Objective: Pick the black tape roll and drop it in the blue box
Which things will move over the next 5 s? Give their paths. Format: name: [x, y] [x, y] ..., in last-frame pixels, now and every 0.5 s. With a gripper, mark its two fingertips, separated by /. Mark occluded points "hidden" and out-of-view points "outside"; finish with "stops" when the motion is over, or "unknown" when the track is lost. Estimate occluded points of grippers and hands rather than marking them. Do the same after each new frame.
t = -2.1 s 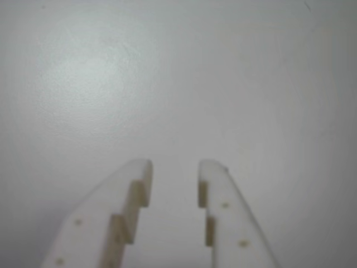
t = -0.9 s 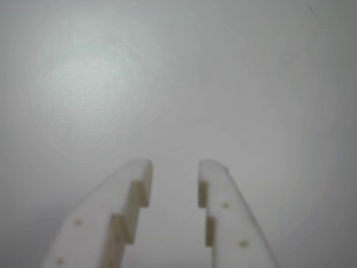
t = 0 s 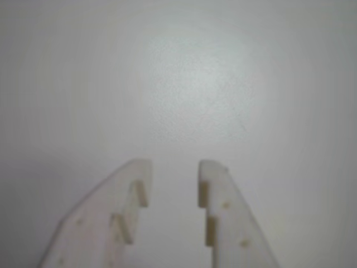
black tape roll: hidden hidden [7, 113] [46, 109] [98, 113] [151, 117] [184, 112] [188, 94] [183, 96] [184, 85] [189, 65]

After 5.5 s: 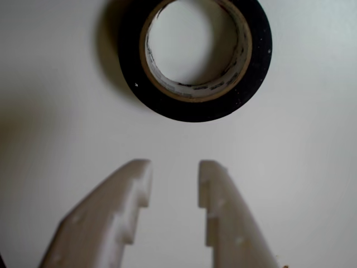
black tape roll: [195, 46] [195, 51] [195, 51] [197, 47] [203, 55] [199, 131] [217, 100] [223, 117] [217, 166] [221, 165] [225, 164]
white robot gripper: [146, 161]/[206, 161] [142, 160]/[206, 161] [112, 157]/[206, 161] [55, 155]/[206, 161] stops

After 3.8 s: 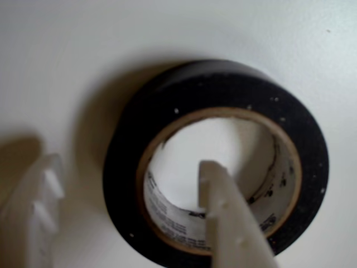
black tape roll: [216, 167] [220, 166] [223, 164] [225, 164] [255, 172] [270, 169] stops
white robot gripper: [55, 155]/[206, 161] [55, 155]/[206, 161] [55, 155]/[206, 161] [55, 155]/[206, 161] [116, 159]/[207, 162] [144, 161]/[208, 162] stops

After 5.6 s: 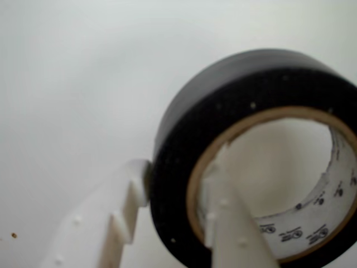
black tape roll: [271, 167] [271, 167] [271, 167] [271, 167] [271, 167] [271, 167] [271, 167] [271, 167] [271, 167] [220, 115] [224, 116]
white robot gripper: [146, 161]/[208, 162] [146, 161]/[208, 162] [146, 161]/[208, 162] [146, 161]/[208, 162] [146, 161]/[208, 162] [146, 161]/[208, 162] [146, 161]/[208, 162] [146, 161]/[208, 162] [145, 161]/[208, 162] [118, 157]/[206, 161] [107, 156]/[206, 161]

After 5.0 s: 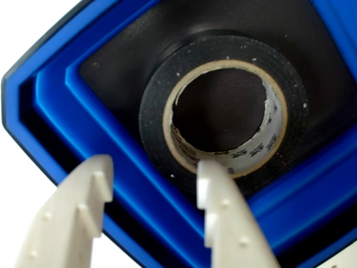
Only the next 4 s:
black tape roll: [224, 116] [200, 122] [194, 82] [191, 92] [215, 15] [243, 0] hidden hidden hidden
white robot gripper: [107, 156]/[206, 161] [107, 155]/[206, 161] [107, 156]/[206, 161] [107, 156]/[206, 161] [107, 156]/[206, 161] [106, 156]/[206, 161] [116, 157]/[206, 161] [138, 160]/[206, 161] [152, 162]/[206, 161]

